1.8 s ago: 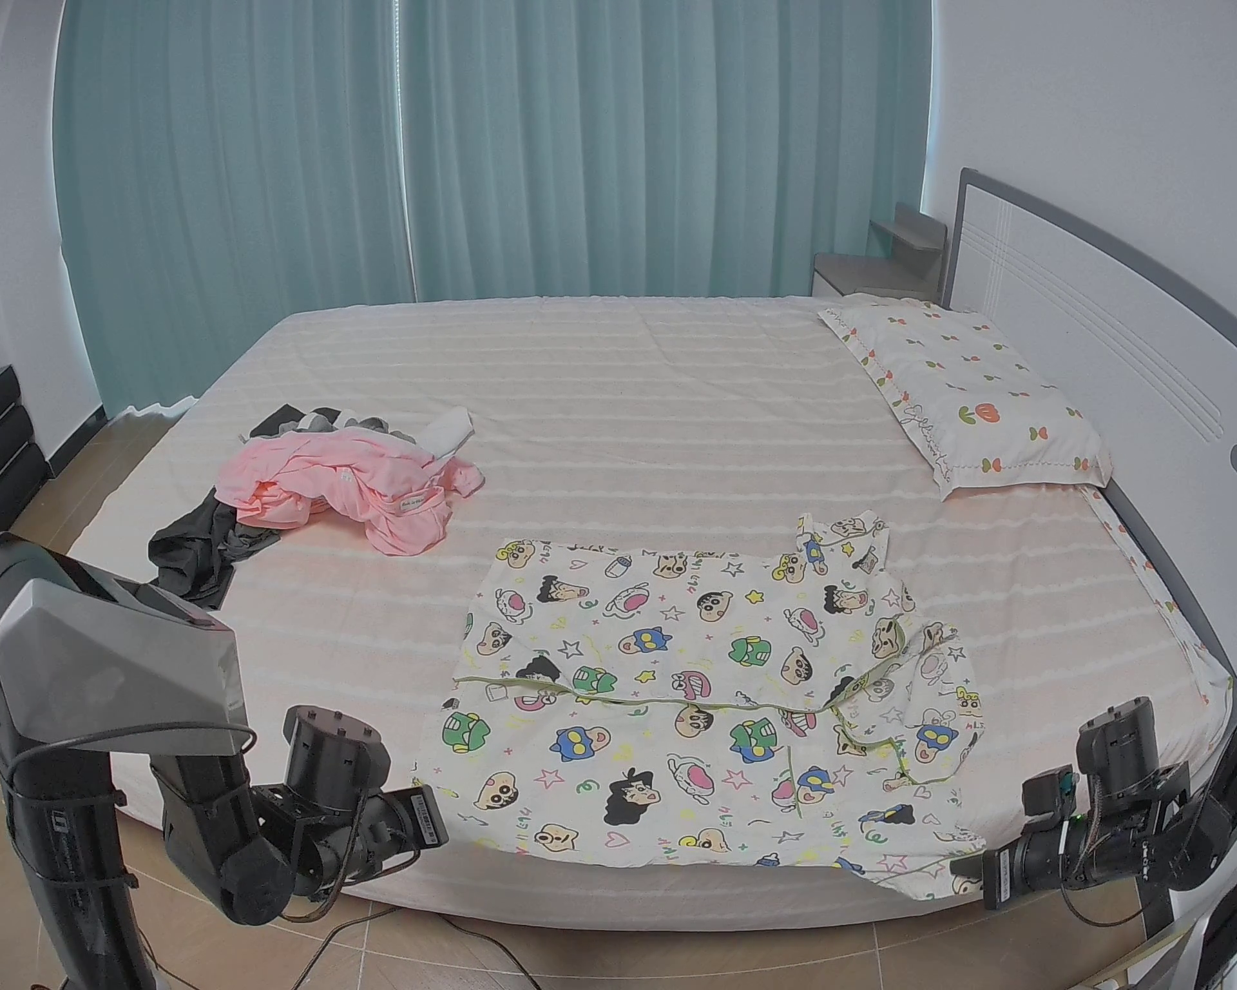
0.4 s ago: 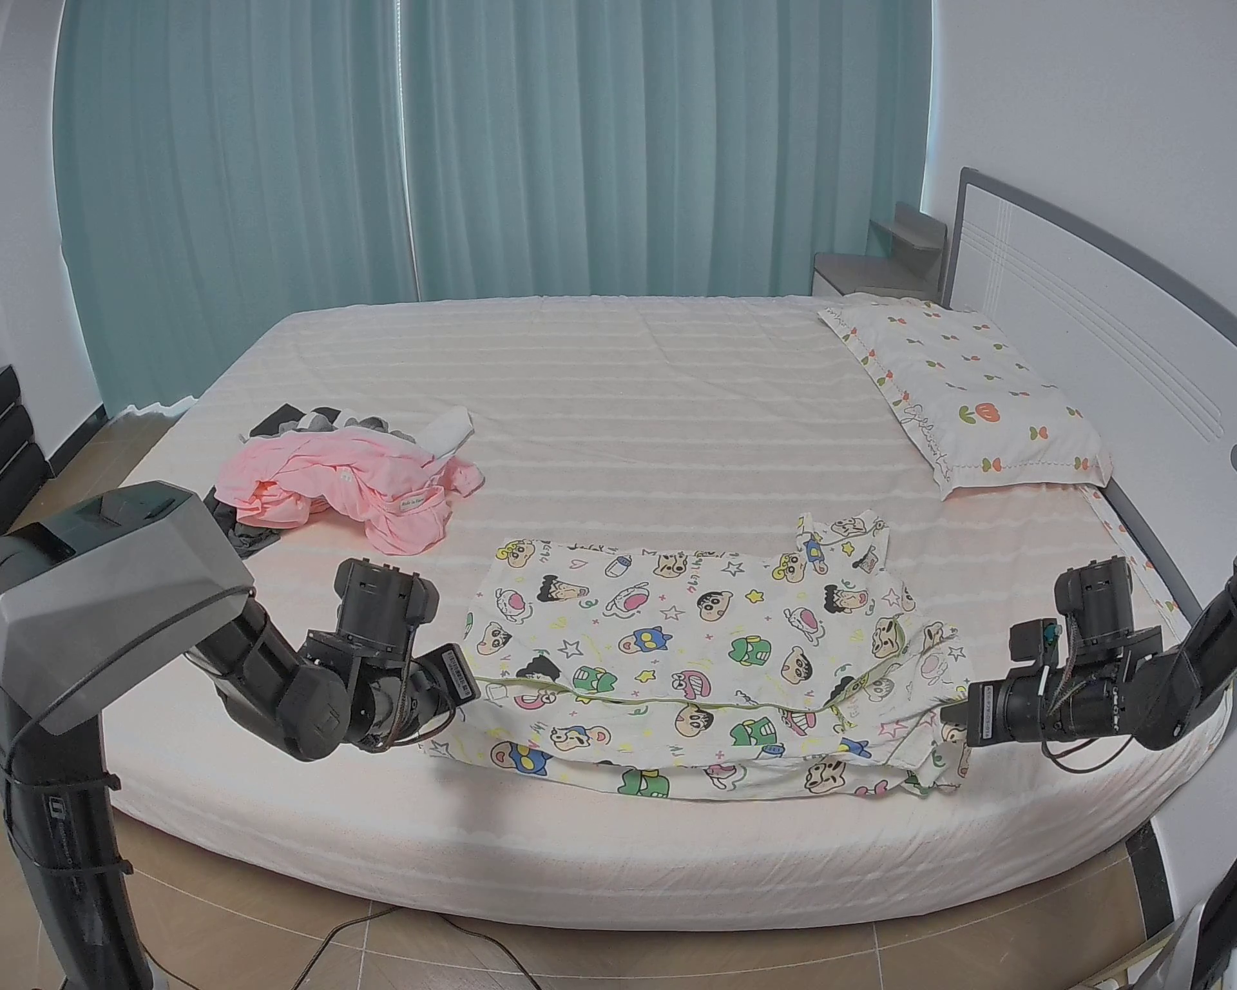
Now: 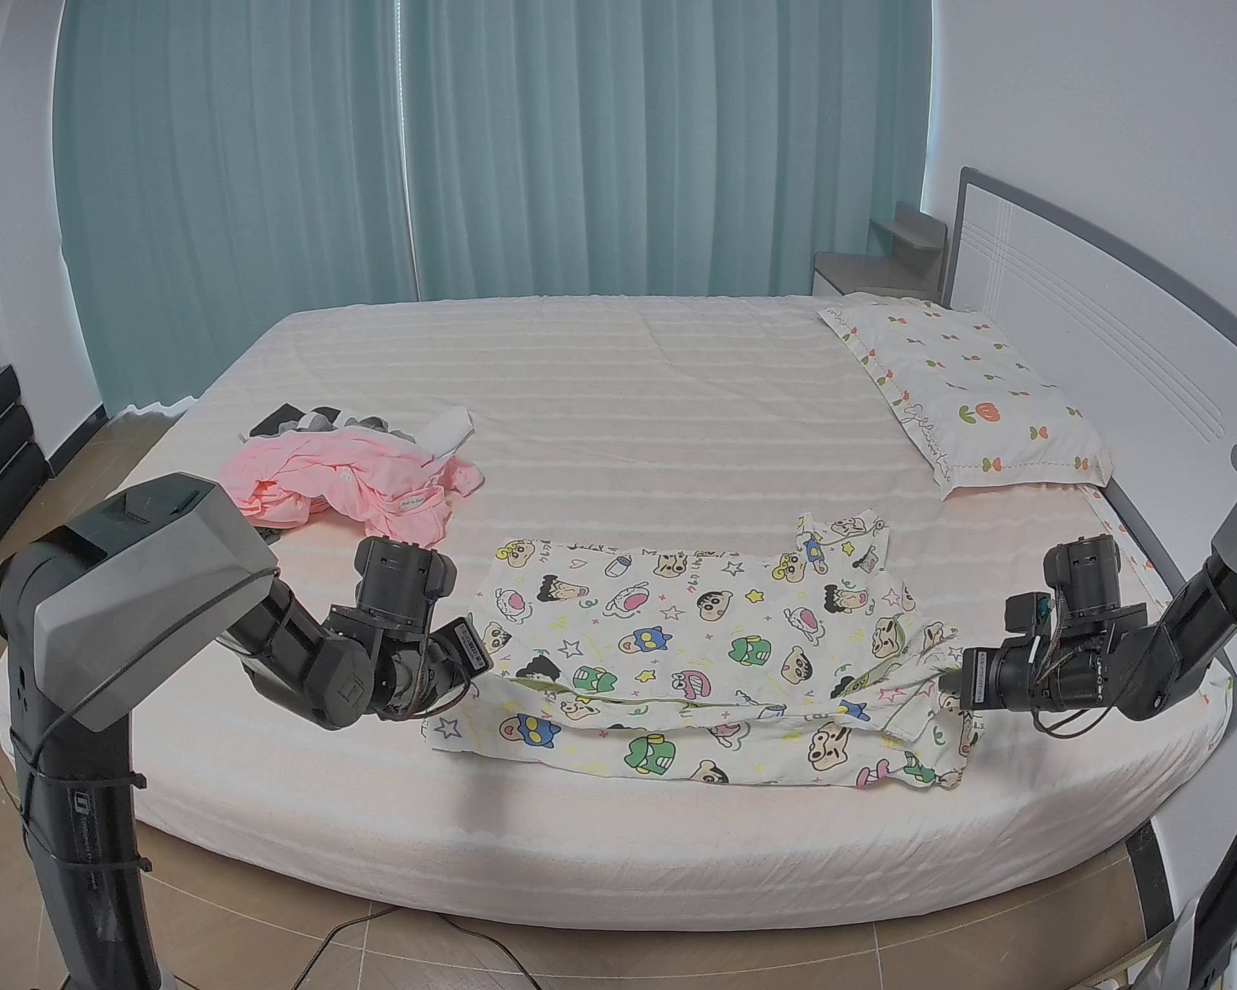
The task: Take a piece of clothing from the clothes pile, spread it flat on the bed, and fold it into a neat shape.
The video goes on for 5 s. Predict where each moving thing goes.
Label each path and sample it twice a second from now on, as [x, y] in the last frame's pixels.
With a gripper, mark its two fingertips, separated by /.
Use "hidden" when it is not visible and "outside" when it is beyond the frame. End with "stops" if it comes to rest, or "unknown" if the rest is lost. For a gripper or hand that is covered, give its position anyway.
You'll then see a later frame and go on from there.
robot's left gripper: [460, 666]/[464, 663] [471, 652]/[475, 649] [483, 650]/[487, 648] [434, 667]/[497, 616] [406, 697]/[465, 638] [412, 704]/[458, 634] [416, 713]/[463, 643] stops
robot's right gripper: [943, 678]/[947, 678] [947, 667]/[950, 667] [941, 662]/[945, 662] [911, 652]/[970, 670] [912, 621]/[960, 676] [901, 661]/[948, 710] [885, 662]/[933, 708] [909, 692]/[912, 695] [908, 688]/[910, 690] [905, 674]/[909, 676] [899, 717]/[903, 719]

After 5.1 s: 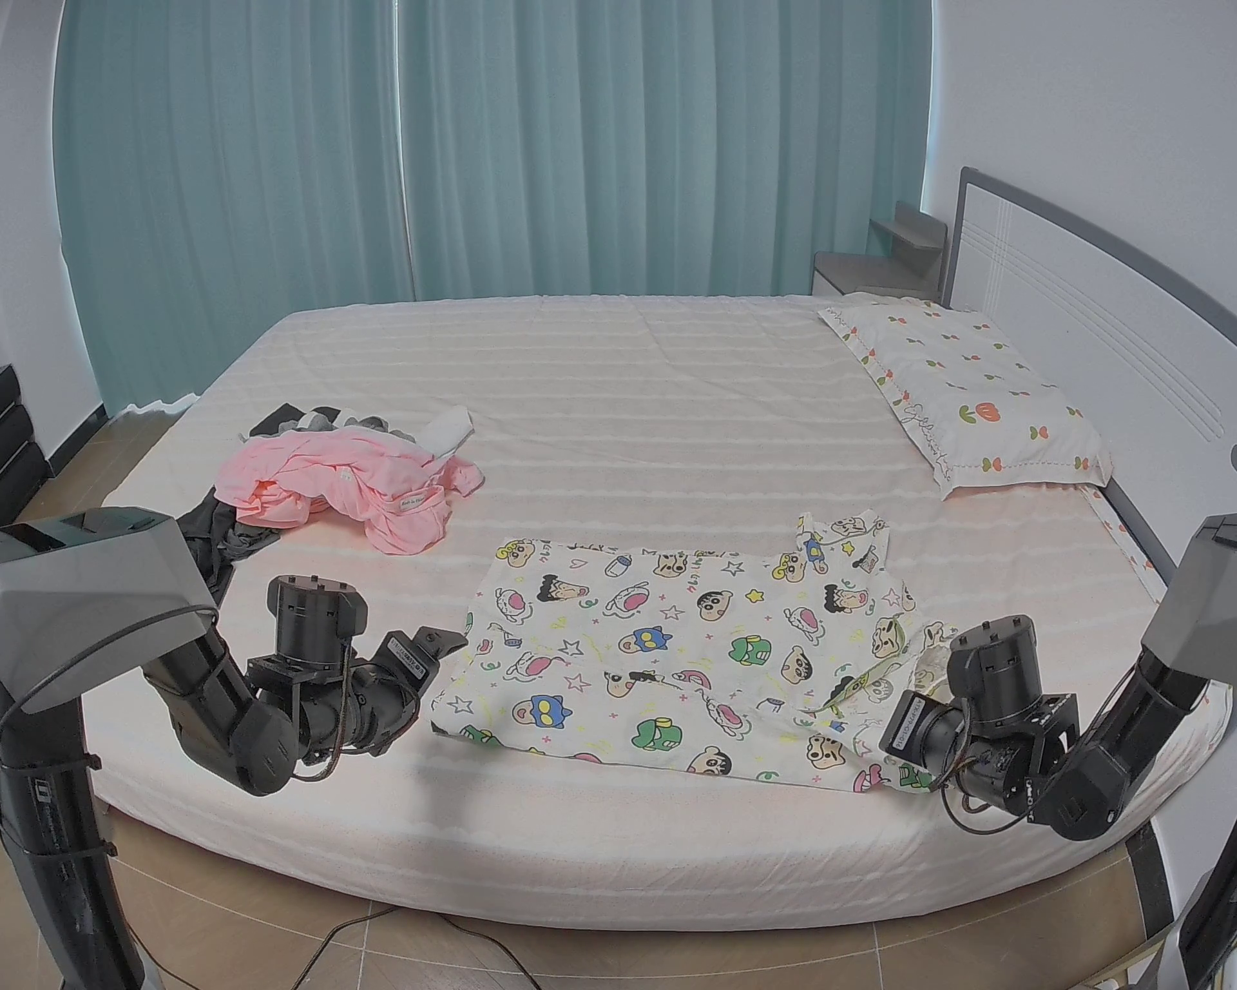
white cartoon-print pajama shirt: [713, 661] [717, 665] [717, 665] [717, 665] [717, 665] [717, 665] [717, 665] [717, 665] [716, 674] [713, 687] [707, 708]
robot's left gripper: [415, 715]/[462, 644] [415, 715]/[462, 645] [415, 715]/[462, 645] [415, 716]/[462, 646] [414, 718]/[463, 648] [414, 718]/[462, 649] [414, 718]/[462, 649] [417, 703]/[463, 634] [434, 718]/[479, 650] [440, 726]/[486, 660] [442, 731]/[488, 665]
robot's right gripper: [899, 725]/[902, 726] [864, 758]/[945, 785] [886, 746]/[955, 780] [778, 693]/[846, 736] [718, 709]/[794, 742] [723, 695]/[800, 724] [725, 669]/[803, 696] [733, 651]/[811, 685] [831, 639]/[890, 689] [872, 664]/[918, 714] [870, 672]/[917, 722]

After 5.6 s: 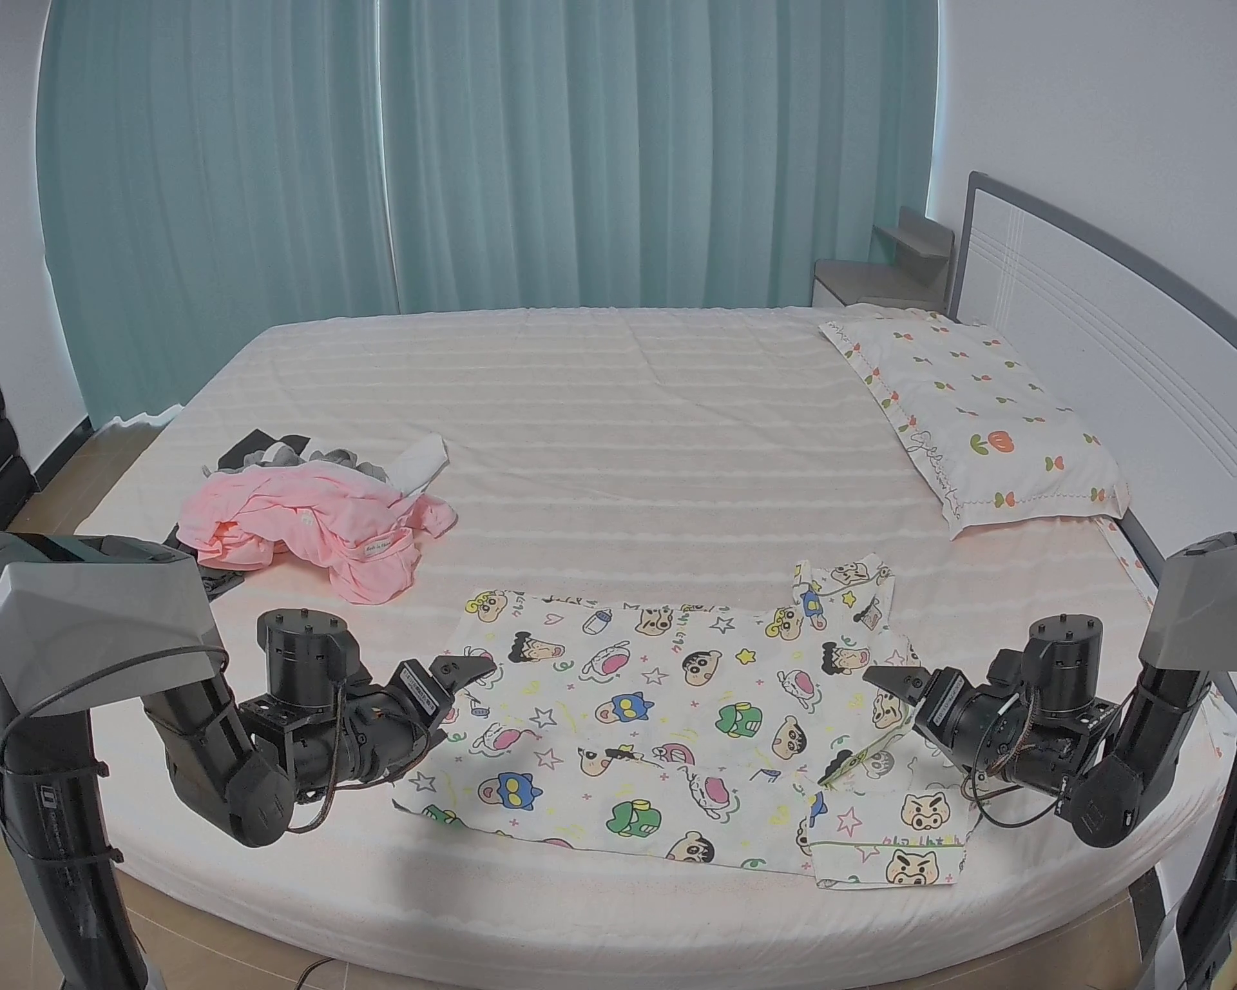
robot's left gripper: [445, 733]/[493, 669] [433, 725]/[506, 678] [394, 721]/[464, 720] [408, 761]/[472, 767] [424, 766]/[456, 769] [418, 776]/[421, 776] [409, 789]/[412, 790] [398, 798]/[406, 799] [384, 800]/[446, 800] [385, 787]/[441, 780] [388, 795]/[443, 787]
robot's right gripper: [869, 674]/[916, 724] [867, 683]/[915, 732] [865, 684]/[909, 730] [863, 703]/[907, 747] [862, 706]/[907, 749] [862, 705]/[907, 749] [862, 705]/[907, 749] [862, 706]/[907, 749] [891, 693]/[944, 720] [932, 735]/[976, 733] [908, 790]/[944, 778]

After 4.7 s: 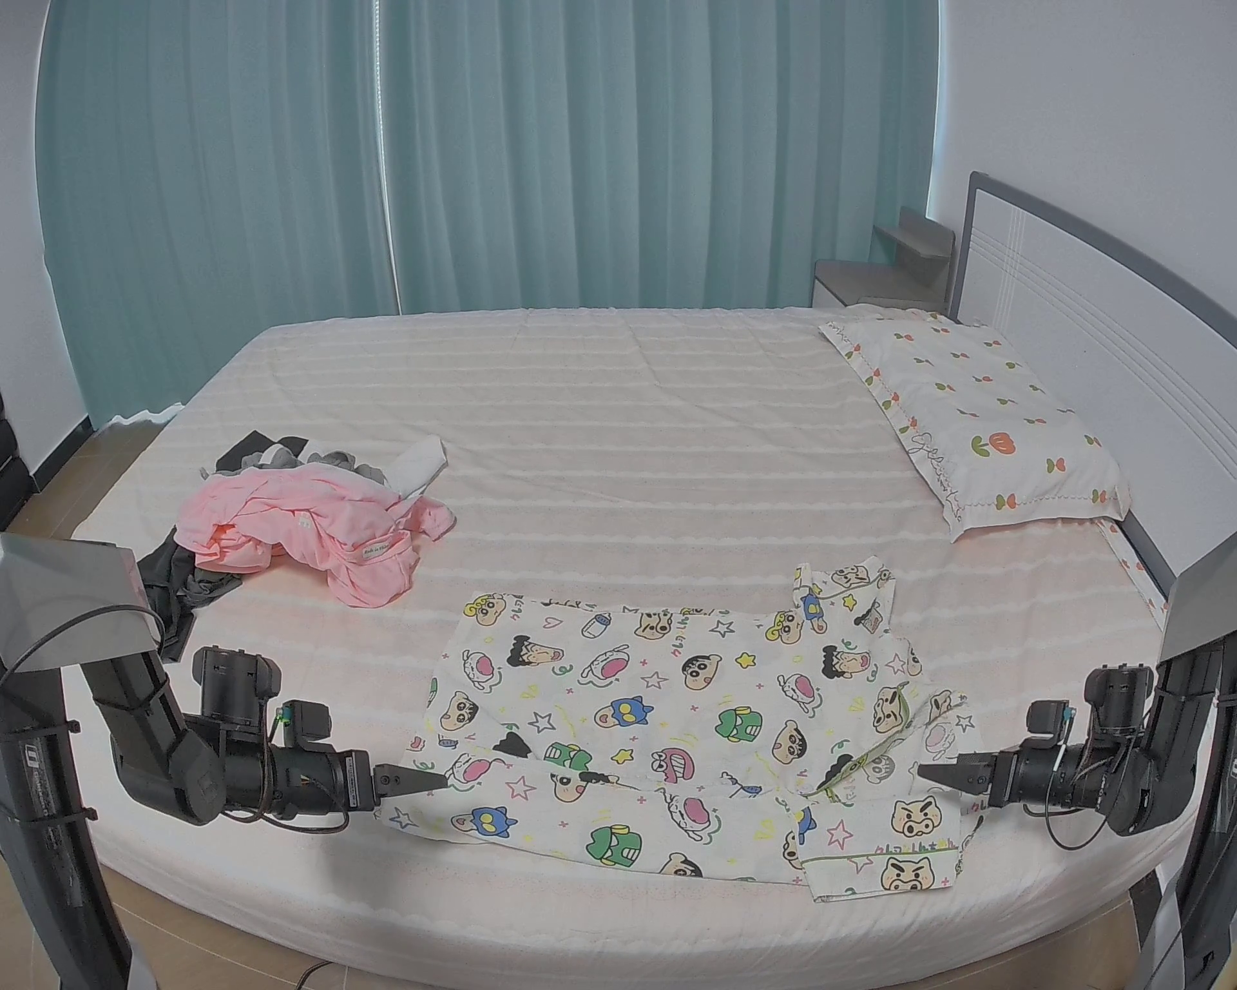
white cartoon-print pajama shirt: [696, 739] [696, 739] [696, 739] [695, 736] [694, 733] [693, 730] [692, 729] [693, 732] [694, 739] [694, 755] [695, 775]
robot's left gripper: [387, 789]/[442, 782] [388, 796]/[443, 789] [388, 797]/[443, 789] [388, 795]/[443, 788] [389, 793]/[443, 787] [392, 777]/[442, 758] [392, 777]/[442, 758] [392, 773]/[442, 754] [392, 733]/[435, 690] [403, 710]/[452, 669] [412, 690]/[462, 650]
robot's right gripper: [920, 773]/[957, 762] [899, 801]/[936, 788] [915, 802]/[917, 801] [921, 785]/[922, 784] [921, 748]/[923, 748] [919, 722]/[921, 722] [919, 718]/[921, 718] [915, 719]/[952, 716] [932, 704]/[968, 704] [930, 711]/[965, 713] [930, 713]/[965, 715]

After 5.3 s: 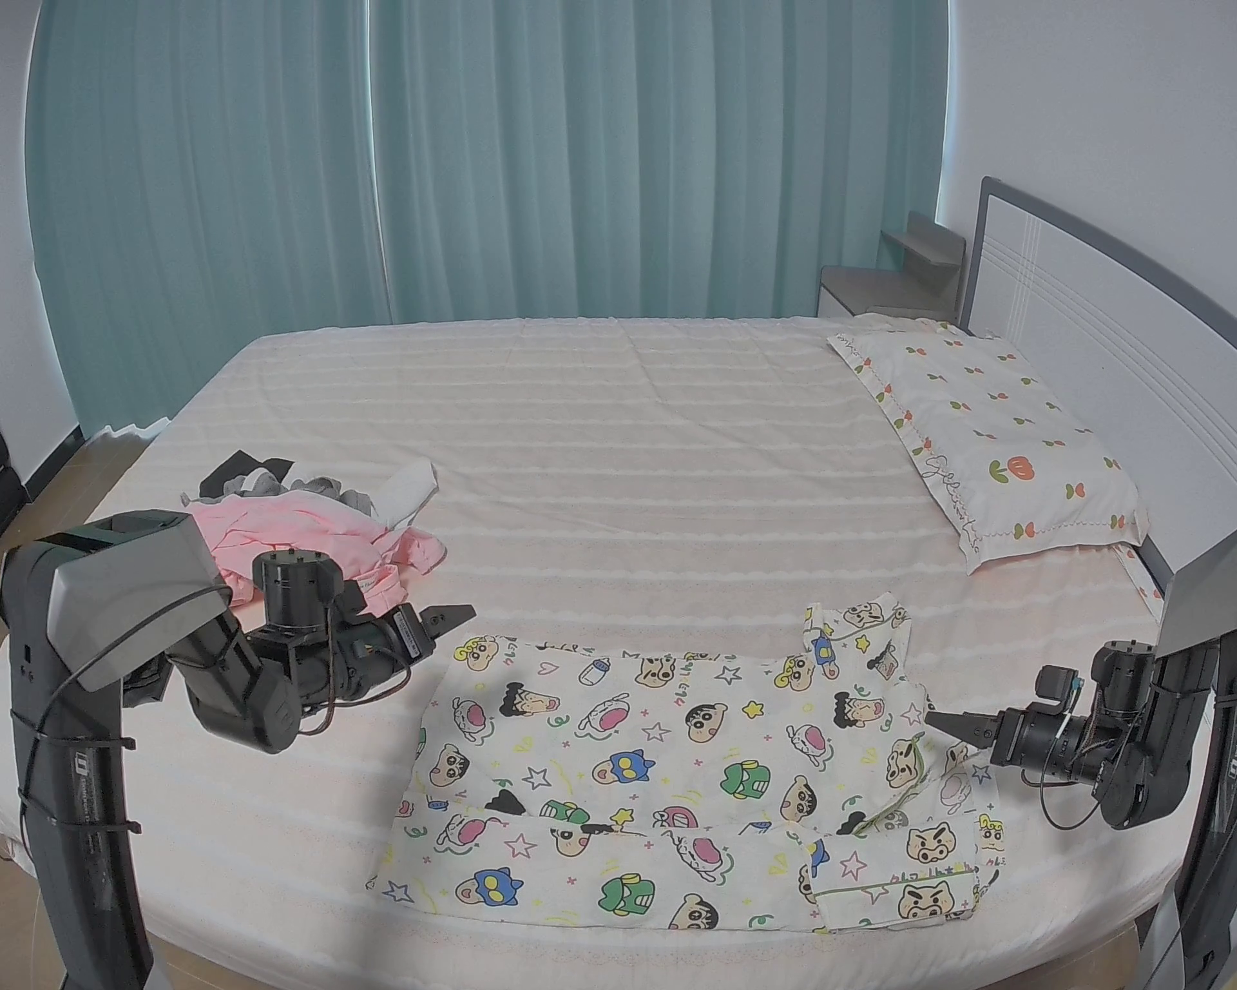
robot's left gripper: [414, 645]/[471, 611] [451, 647]/[514, 625] [476, 646]/[500, 638] [460, 635]/[463, 634] [452, 628]/[454, 627] [450, 635]/[453, 634] [450, 633]/[453, 632] [441, 629]/[444, 628] stops
robot's right gripper: [928, 716]/[963, 718] [922, 724]/[958, 724] [922, 724]/[958, 724] [932, 692]/[974, 697] [913, 617]/[959, 637] [854, 624]/[905, 645] [864, 639]/[875, 643] [888, 629]/[890, 630] [893, 633]/[895, 634] [890, 632]/[891, 633] [866, 631]/[904, 650]

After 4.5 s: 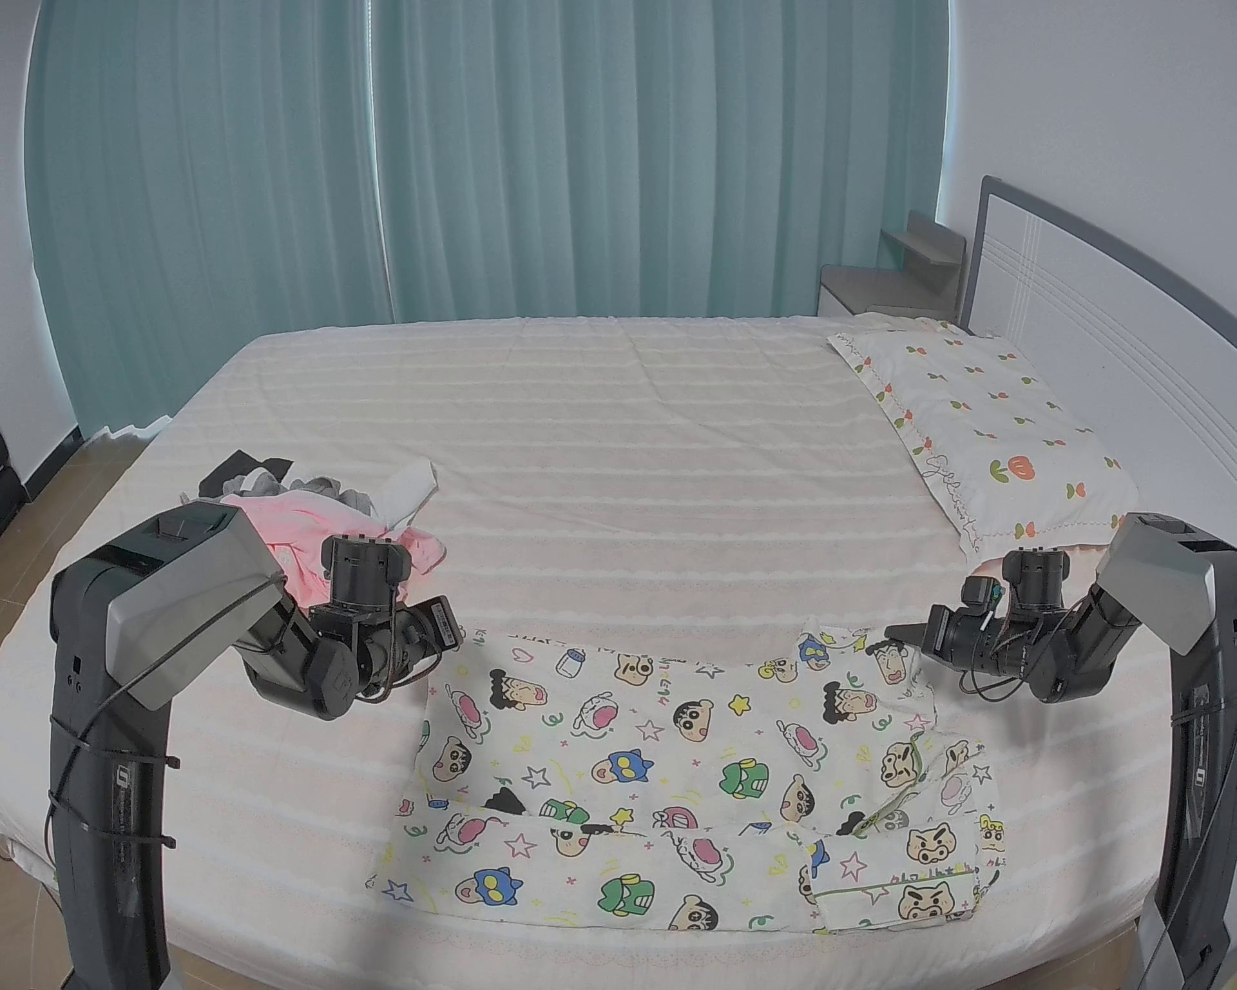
white cartoon-print pajama shirt: [694, 787] [694, 787] [694, 787] [694, 787] [694, 789] [692, 810] [691, 817] [690, 824] stops
robot's left gripper: [434, 625]/[438, 623] [435, 624]/[438, 623] [434, 626]/[438, 625] [430, 624]/[433, 623] [421, 629]/[424, 628] [412, 665]/[416, 664] [416, 713]/[419, 713] [414, 728]/[417, 727] [416, 691]/[418, 689] [455, 711]/[457, 710] [437, 710]/[452, 703]
robot's right gripper: [890, 632]/[891, 633] [866, 631]/[904, 650] [856, 645]/[879, 655] [888, 641]/[889, 642] [913, 655]/[914, 655] [918, 716]/[920, 715] [920, 771]/[922, 770] [923, 795]/[927, 793] [930, 790]/[972, 776] [968, 763]/[994, 775] [969, 783]/[986, 793]

